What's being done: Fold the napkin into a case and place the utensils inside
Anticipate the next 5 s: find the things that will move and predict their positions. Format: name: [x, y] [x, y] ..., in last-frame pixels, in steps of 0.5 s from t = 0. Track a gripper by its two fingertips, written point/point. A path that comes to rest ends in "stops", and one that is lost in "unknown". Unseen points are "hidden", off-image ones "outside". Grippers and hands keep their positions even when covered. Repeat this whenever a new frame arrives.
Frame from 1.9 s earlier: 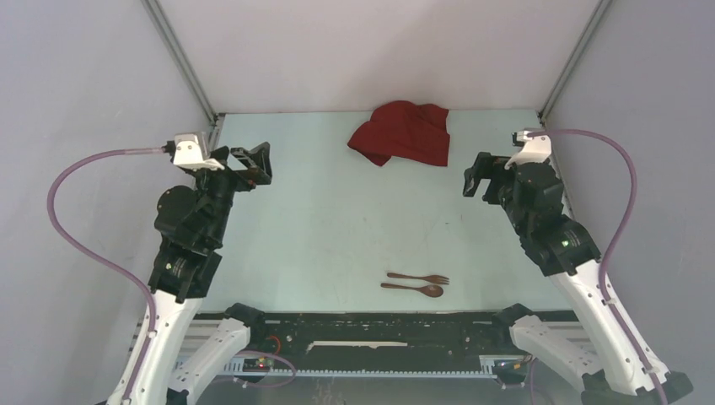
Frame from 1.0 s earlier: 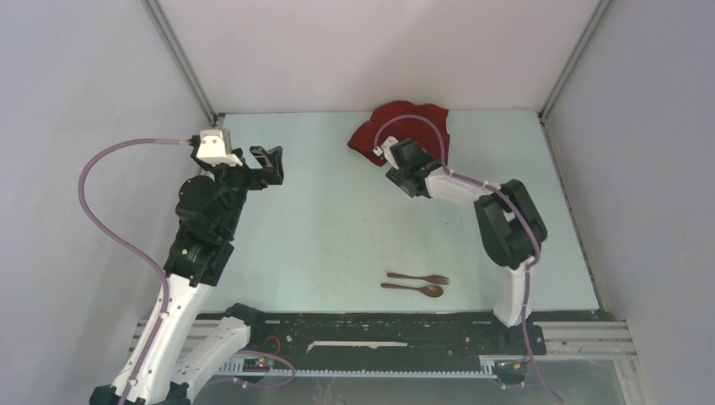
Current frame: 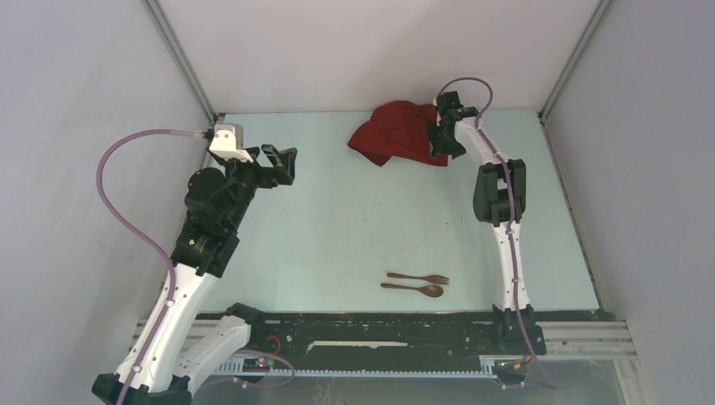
dark red cloth napkin: [404, 133] [404, 134] [403, 136] [401, 153] [400, 162] [400, 161] [400, 159] [410, 158] [422, 158] [425, 157] [429, 154]
robot's left gripper: [260, 146]/[294, 147] [262, 146]/[296, 147] [264, 146]/[297, 147] [265, 146]/[298, 147] [264, 146]/[297, 147] [262, 146]/[296, 147] [265, 146]/[298, 147] [317, 193]/[338, 182] [388, 205]/[413, 210] [401, 211]/[425, 214] [393, 198]/[393, 198]
robot's right gripper: [436, 160]/[452, 158] [434, 163]/[445, 162] [438, 167]/[438, 167] [420, 214]/[428, 213] [412, 206]/[435, 205] [411, 211]/[428, 211] [419, 204]/[419, 204] [450, 136]/[450, 136] [476, 126]/[476, 126] [478, 125]/[478, 125] [482, 123]/[482, 123]

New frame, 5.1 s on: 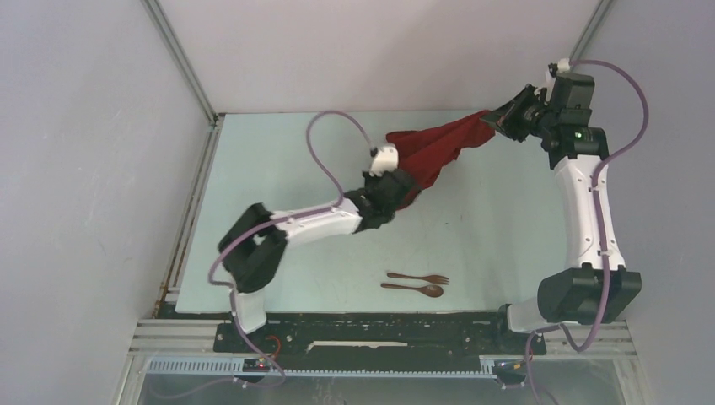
dark red cloth napkin: [430, 153] [364, 146] [353, 180] [345, 193] [353, 196] stops
robot's left gripper: [375, 182]/[375, 182] [260, 109]/[260, 109] [230, 125]/[230, 125] [271, 132]/[271, 132] [244, 140]/[270, 140] [287, 236]/[311, 228] [317, 259]/[341, 251] [314, 264]/[338, 260] stops
robot's right gripper: [485, 118]/[485, 118] [460, 88]/[460, 88] [431, 91]/[431, 91] [387, 88]/[410, 91] [425, 120]/[452, 126] [421, 185]/[444, 194] [442, 195]/[467, 206] [457, 206]/[476, 216] [454, 200]/[469, 206] [453, 204]/[465, 209] [455, 204]/[461, 207]

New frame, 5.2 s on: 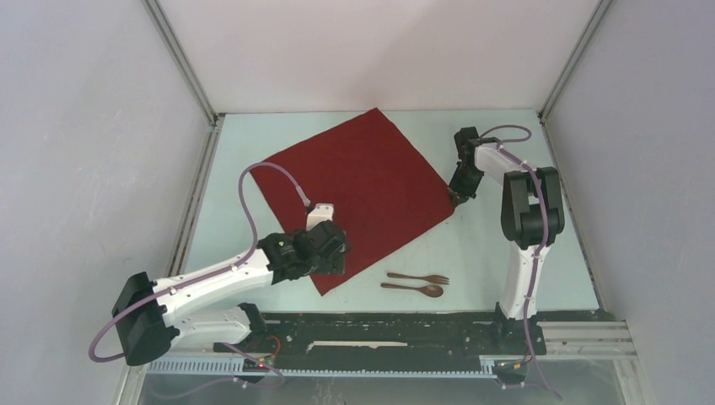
dark red cloth napkin: [354, 196] [354, 196] [356, 197] [357, 197] [357, 196] [357, 191] [367, 180] [377, 173] [362, 184] [350, 188] [347, 177]
robot's left gripper: [315, 260]/[341, 262] [325, 281]/[348, 294] [323, 282]/[344, 293] [317, 288]/[336, 295] [329, 287]/[334, 289] [322, 274]/[322, 274] [306, 222]/[306, 222] [243, 148]/[243, 148] [249, 145]/[249, 145] [257, 136]/[257, 136] [265, 166]/[265, 166]
robot's right gripper: [456, 204]/[457, 205] [456, 205]/[456, 205] [460, 208]/[460, 208] [462, 208]/[462, 208] [461, 208]/[461, 208] [460, 205]/[460, 205] [467, 156]/[467, 156] [494, 84]/[494, 84] [437, 80]/[437, 80] [405, 96]/[405, 96] [405, 106]/[405, 106]

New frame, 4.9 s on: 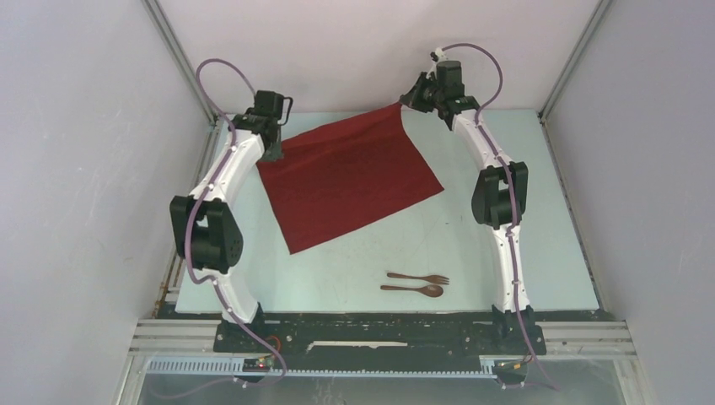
dark red cloth napkin: [346, 176] [352, 185] [355, 192] stops
robot's left gripper: [265, 158]/[265, 158] [290, 220]/[290, 220] [287, 235]/[287, 235] [294, 242]/[294, 242] [294, 247]/[294, 247] [296, 249]/[296, 249] [297, 252]/[297, 252] [296, 252]/[296, 252] [294, 253]/[294, 253] [277, 241]/[299, 247] [296, 234]/[305, 232]
robot's right gripper: [403, 101]/[403, 101] [425, 159]/[425, 159] [427, 183]/[427, 183] [435, 183]/[435, 183] [434, 183]/[434, 183] [434, 187]/[434, 187] [435, 187]/[435, 187] [435, 187]/[435, 187] [434, 188]/[434, 188] [430, 182]/[449, 188] [418, 170]/[435, 179]

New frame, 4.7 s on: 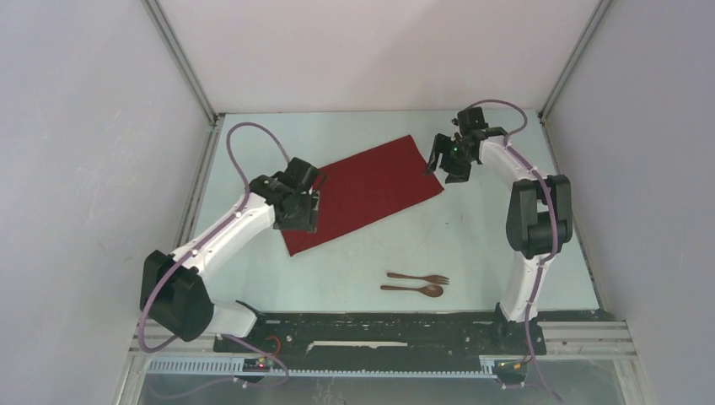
robot's left gripper: [290, 228]/[309, 229] [298, 248]/[307, 244] [297, 247]/[311, 241] [297, 238]/[315, 229] [291, 213]/[307, 194] [292, 188]/[296, 166] [287, 187]/[290, 165] [285, 150]/[288, 129] [291, 178]/[292, 158] [279, 177]/[275, 157] [264, 177]/[265, 154]
robot's right gripper: [427, 174]/[446, 181] [416, 173]/[431, 184] [416, 171]/[432, 182] [417, 174]/[433, 184] [400, 152]/[418, 162] [369, 141]/[379, 155] [389, 124]/[397, 140] [395, 118]/[401, 136] [396, 118]/[401, 136] [396, 118]/[401, 136] [399, 122]/[410, 138]

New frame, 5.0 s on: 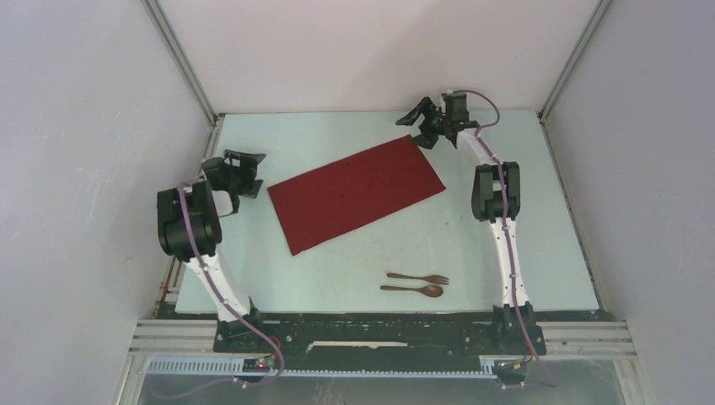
robot's left gripper: [263, 178]/[265, 155] [285, 179]/[305, 162] [308, 224]/[332, 214] [307, 226]/[331, 216] [305, 217]/[329, 208] [303, 221]/[327, 212] [302, 223]/[327, 213] [299, 226]/[324, 217] [295, 226]/[320, 218] [291, 230]/[317, 223] [274, 230]/[300, 221]
robot's right gripper: [400, 123]/[412, 139] [425, 141]/[450, 140] [419, 174]/[439, 169] [420, 173]/[436, 169] [421, 173]/[428, 172] [423, 172]/[423, 172] [436, 169]/[436, 169] [430, 168]/[430, 168] [394, 177]/[394, 177] [357, 190]/[357, 190] [334, 196]/[334, 196]

